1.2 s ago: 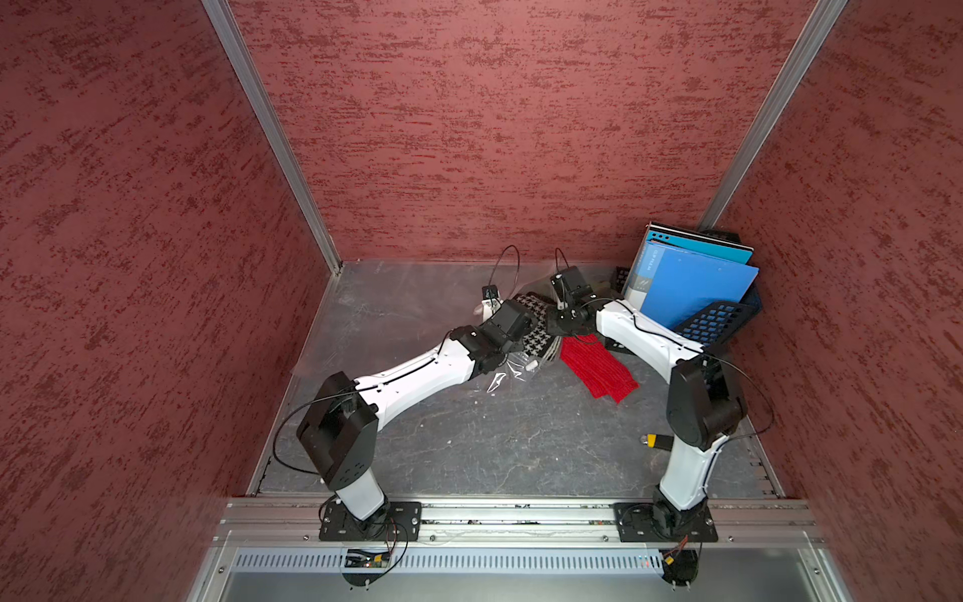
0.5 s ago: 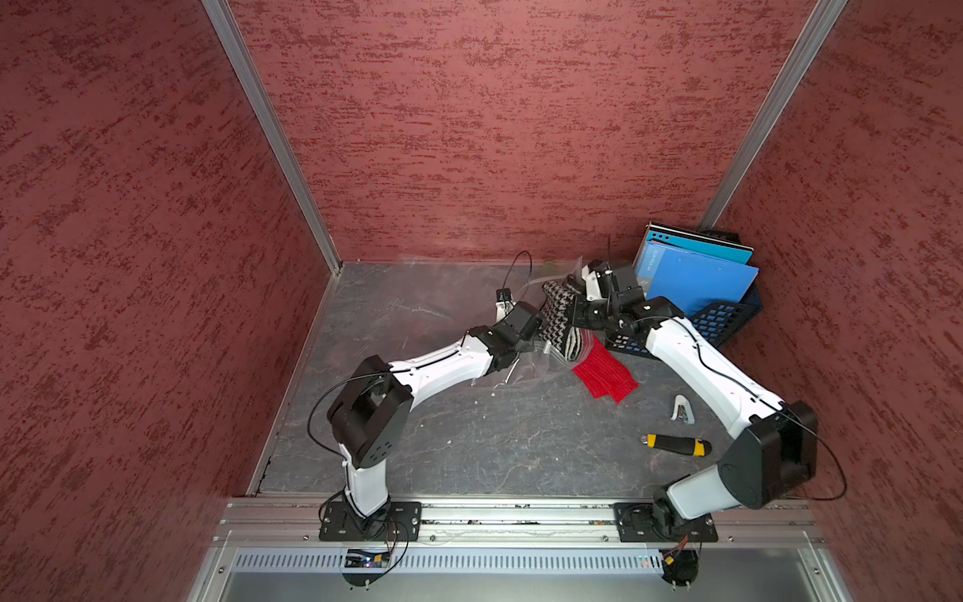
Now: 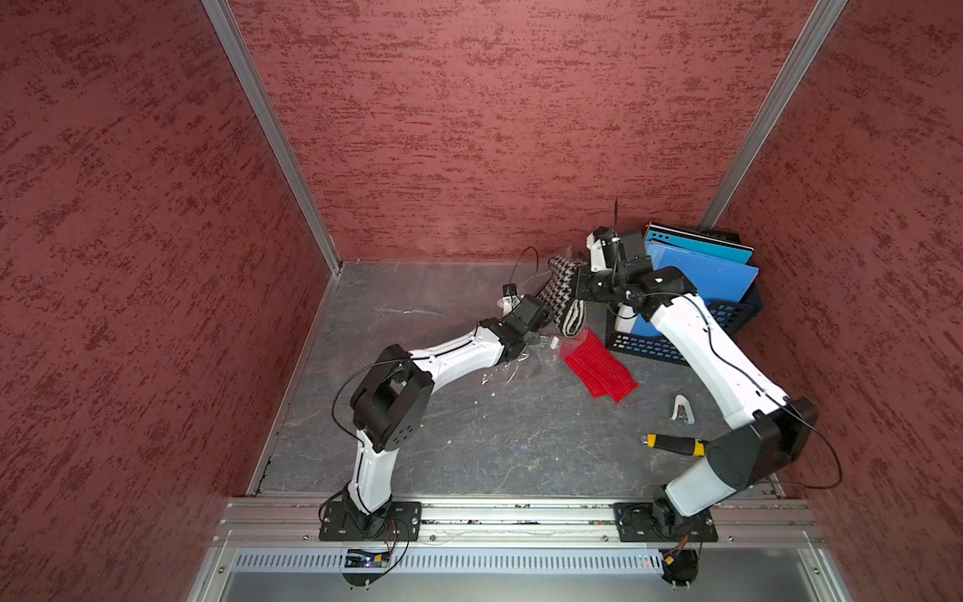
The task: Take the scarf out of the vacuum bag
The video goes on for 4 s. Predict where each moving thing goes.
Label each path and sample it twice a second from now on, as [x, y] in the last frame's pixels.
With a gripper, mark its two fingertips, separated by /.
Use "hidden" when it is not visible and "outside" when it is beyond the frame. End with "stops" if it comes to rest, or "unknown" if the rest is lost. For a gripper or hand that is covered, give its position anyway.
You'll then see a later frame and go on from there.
black and white houndstooth scarf: [563, 295] [564, 333] [527, 385] [517, 401] stops
clear plastic vacuum bag: [459, 313] [442, 295] [418, 303] [427, 313] stops
robot's left gripper: [520, 325]/[520, 325] [484, 265]/[484, 265] [484, 250]/[484, 250] [476, 289]/[510, 285] [366, 270]/[412, 260] [355, 343]/[393, 338] [376, 340]/[410, 339] stops
robot's right gripper: [573, 284]/[574, 284] [576, 318]/[577, 319] [544, 369]/[545, 369] [534, 372]/[563, 379] [625, 318]/[668, 327] [614, 342]/[651, 344] [625, 333]/[664, 337] [608, 335]/[643, 334] [606, 337]/[640, 336]

